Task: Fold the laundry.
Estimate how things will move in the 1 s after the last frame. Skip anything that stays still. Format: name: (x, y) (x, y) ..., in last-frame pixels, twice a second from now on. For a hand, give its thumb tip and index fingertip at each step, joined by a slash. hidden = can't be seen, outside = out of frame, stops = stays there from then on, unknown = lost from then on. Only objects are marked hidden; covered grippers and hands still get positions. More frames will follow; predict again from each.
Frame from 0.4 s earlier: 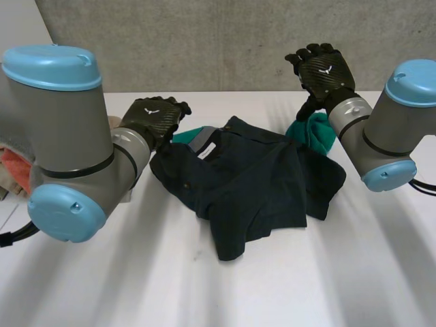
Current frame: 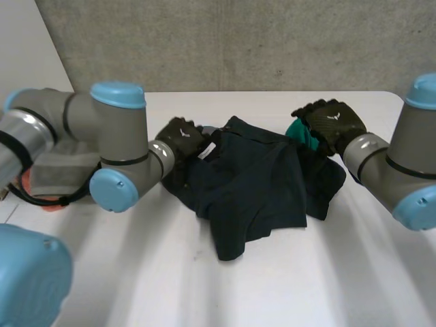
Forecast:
dark navy shorts: (247, 178) (117, 117) (95, 140)
left black-gloved robot hand: (198, 153)/(208, 136) outside (78, 55)/(84, 27)
right black-gloved robot hand: (317, 156)/(292, 114) (315, 165)/(296, 106) (315, 161)/(296, 104)

